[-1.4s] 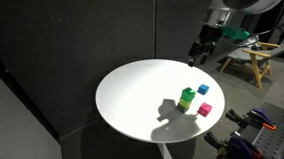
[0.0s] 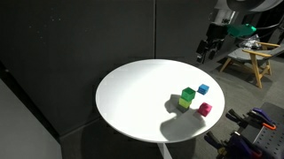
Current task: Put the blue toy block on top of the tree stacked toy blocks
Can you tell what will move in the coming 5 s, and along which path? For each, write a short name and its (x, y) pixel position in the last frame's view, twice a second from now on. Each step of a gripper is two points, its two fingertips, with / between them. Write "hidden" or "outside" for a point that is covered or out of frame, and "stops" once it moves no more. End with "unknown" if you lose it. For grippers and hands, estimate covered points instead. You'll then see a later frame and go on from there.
gripper: (211, 60)/(200, 63) (217, 54)/(206, 58) (220, 52)/(208, 55) (220, 55)/(208, 58) (218, 58)/(208, 62) (217, 63)/(208, 67) (217, 68)/(208, 73) (217, 72)/(209, 76) (216, 75)/(207, 79) stops

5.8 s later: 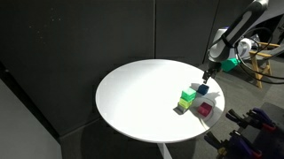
blue toy block: (203, 89) (203, 89) (203, 89) (203, 89) (203, 89) (204, 89) (204, 90) (204, 87) (204, 84) (203, 81) (203, 79)
gripper: (213, 79)/(205, 83) (211, 80)/(204, 85) (210, 81)/(203, 86) (208, 83)/(201, 88) (208, 84)/(201, 89) (207, 86)/(202, 90) (206, 87)/(203, 90) (206, 85)/(202, 88) (206, 81)/(202, 85) (205, 78)/(201, 82) (204, 76)/(201, 80)

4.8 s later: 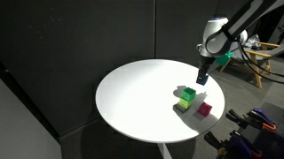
blue toy block: (202, 79) (203, 77) (203, 77) (201, 77) (201, 77) (200, 77) (198, 77) (196, 77) (195, 77) (194, 78) (193, 79)
gripper: (204, 77)/(201, 81) (205, 74)/(202, 78) (205, 74)/(202, 78) (204, 74)/(200, 78) (204, 74)/(200, 78) (202, 74)/(198, 78) (199, 74)/(196, 78) (198, 73)/(194, 78) (198, 74)/(193, 78) (197, 75)/(192, 79) (195, 76)/(191, 80)

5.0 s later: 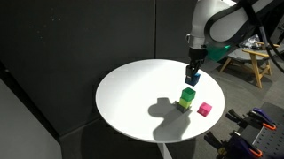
blue toy block: (193, 79) (191, 81) (190, 82) (189, 83) (189, 85) (187, 87) stops
gripper: (195, 76)/(191, 80) (193, 78)/(189, 82) (192, 79)/(187, 84) (191, 81)/(187, 85) (191, 81)/(187, 86) (192, 79)/(186, 86) (192, 77)/(185, 85) (191, 73)/(184, 81) (190, 71)/(185, 79) (195, 68)/(191, 77) (203, 66)/(196, 73)

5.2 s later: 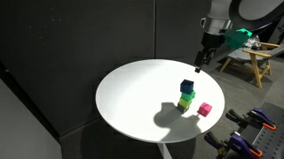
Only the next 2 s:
gripper: (207, 65)/(198, 72) (215, 66)/(206, 73) (216, 66)/(206, 73) (214, 66)/(205, 73) (213, 66)/(205, 73)

